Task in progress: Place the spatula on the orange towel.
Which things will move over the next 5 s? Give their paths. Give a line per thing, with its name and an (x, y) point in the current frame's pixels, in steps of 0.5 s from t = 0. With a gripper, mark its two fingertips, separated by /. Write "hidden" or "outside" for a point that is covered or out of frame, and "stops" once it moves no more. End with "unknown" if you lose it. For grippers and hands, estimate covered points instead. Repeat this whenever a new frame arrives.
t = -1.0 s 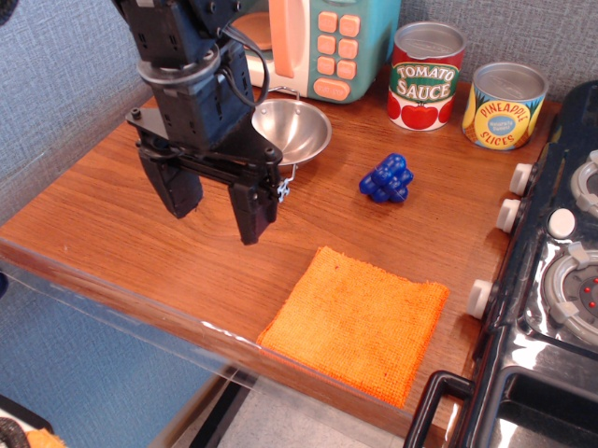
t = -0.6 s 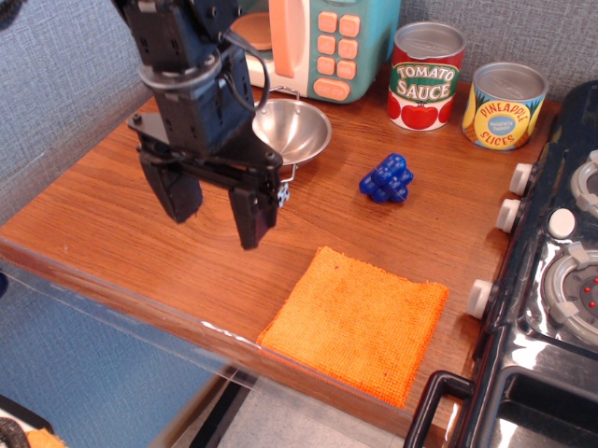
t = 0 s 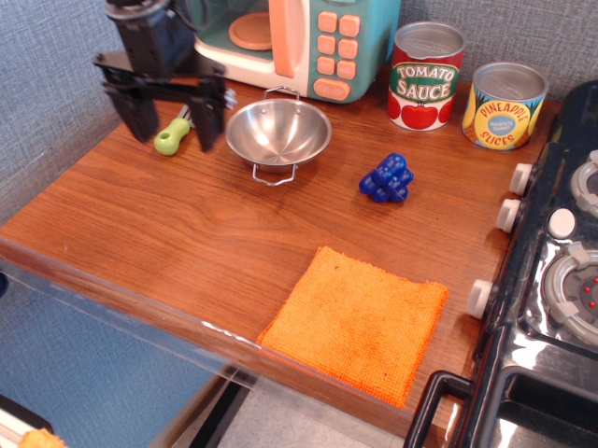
green-handled spatula: (184, 128) (184, 128) (184, 128) (183, 132) (170, 77) (283, 167) (395, 257) (385, 308) (343, 338) stops
black robot gripper: (143, 140)/(206, 150) (131, 122)/(189, 128) (152, 143)/(206, 149) (166, 147)/(196, 152) (153, 91)/(183, 95) (262, 182)/(297, 193) (370, 274)/(411, 290) (358, 318)/(402, 335) (311, 329)/(366, 349) (287, 280)/(370, 308) (243, 189)/(321, 208)

